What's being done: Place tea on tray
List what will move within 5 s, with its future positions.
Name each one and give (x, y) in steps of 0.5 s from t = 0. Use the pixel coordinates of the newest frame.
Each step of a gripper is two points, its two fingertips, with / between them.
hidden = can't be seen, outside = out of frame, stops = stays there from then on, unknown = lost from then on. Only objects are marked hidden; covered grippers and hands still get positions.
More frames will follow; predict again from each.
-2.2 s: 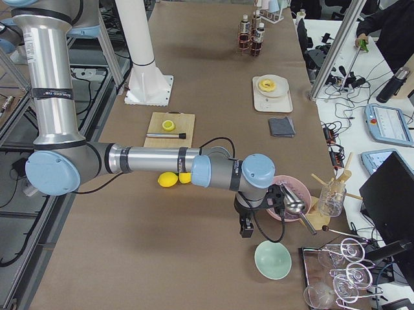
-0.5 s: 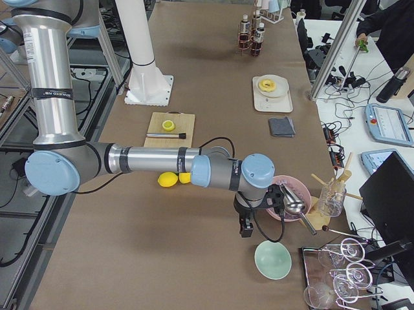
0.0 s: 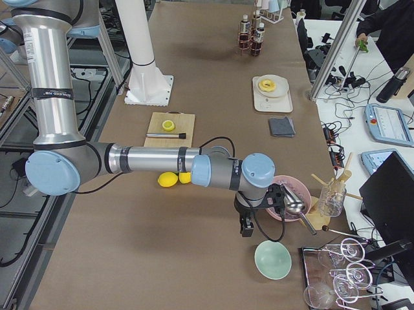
robot's left gripper: outside outside outside (235, 3)/(232, 7) (233, 11)/(231, 17) (239, 16)/(237, 21) (243, 18)/(241, 24) (244, 19)/(242, 24) (245, 20)/(244, 22) (245, 19)/(244, 21) (248, 12)/(247, 14)

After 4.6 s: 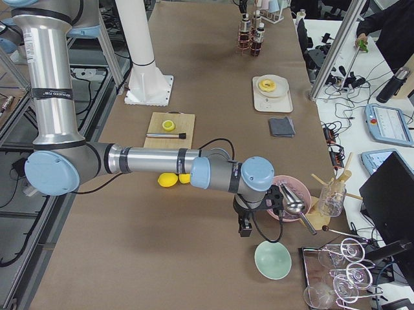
tea bottle with white cap: (244, 33) (243, 24) (243, 15) (241, 12) (235, 25) (229, 38) (223, 55) (218, 71) (217, 78) stops
robot's left gripper: (245, 19)/(244, 21) (248, 10)/(247, 13) outside/(247, 2) outside (232, 1)/(231, 3) (229, 20)/(228, 23) (223, 40)/(223, 43) (217, 58)/(217, 61) (216, 63)/(216, 66) (215, 61)/(216, 68) (217, 52)/(217, 60)
robot's right gripper: (238, 206)/(241, 231) (238, 207)/(241, 231) (238, 207)/(241, 231) (237, 208)/(239, 232) (234, 209)/(236, 234) (234, 209)/(236, 234) (234, 209)/(237, 234) (235, 209)/(237, 233) (235, 209)/(237, 233) (235, 209)/(237, 233) (244, 200)/(247, 224)

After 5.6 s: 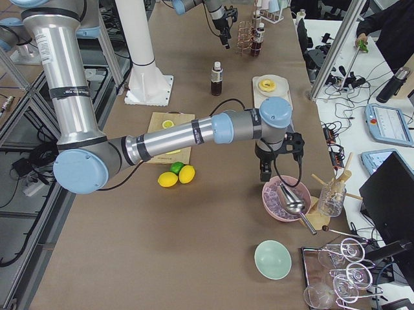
tea bottle with white cap: (217, 79) (217, 79) (217, 79) (217, 79) (217, 79) (217, 79) (217, 79) (217, 79) (217, 79) (217, 79) (228, 78)
robot's left gripper: (229, 41)/(227, 50) (234, 35)/(234, 44) (234, 16)/(231, 25) outside/(232, 3) outside stops
robot's right gripper: (262, 158)/(263, 180) (266, 126)/(267, 145) (261, 97)/(262, 114) (252, 73)/(253, 88) (244, 59)/(243, 72) (232, 54)/(232, 66) (220, 57)/(220, 67) (218, 58)/(218, 68) (219, 60)/(219, 69) (220, 63)/(220, 68) (225, 59)/(224, 62)

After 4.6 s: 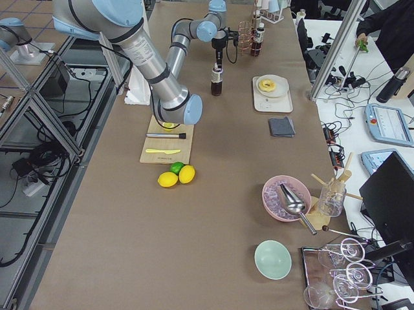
tea bottle with white cap: (217, 79) (229, 78) (242, 76) (259, 78) (272, 84) (275, 90) (275, 90) stops
robot's right gripper: (220, 64)/(220, 68) (226, 57)/(226, 61) (244, 57)/(244, 60) (266, 59)/(266, 62) (281, 69)/(281, 73) (284, 74)/(284, 78) (282, 74)/(282, 77) (281, 75)/(281, 78) (281, 76)/(281, 80) (280, 71)/(281, 80) (272, 59)/(272, 70)

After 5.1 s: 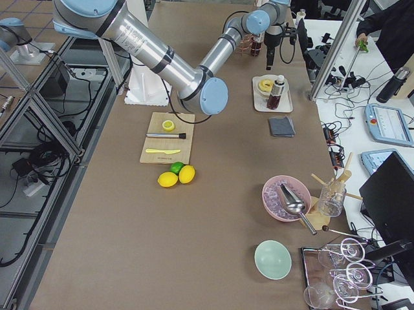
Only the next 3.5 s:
robot's left gripper: outside outside outside outside outside stops
robot's right gripper: (267, 59)/(267, 70) (251, 83)/(251, 92) (254, 136)/(261, 150) (247, 177)/(254, 197) (238, 197)/(244, 220) (236, 201)/(241, 224) stops

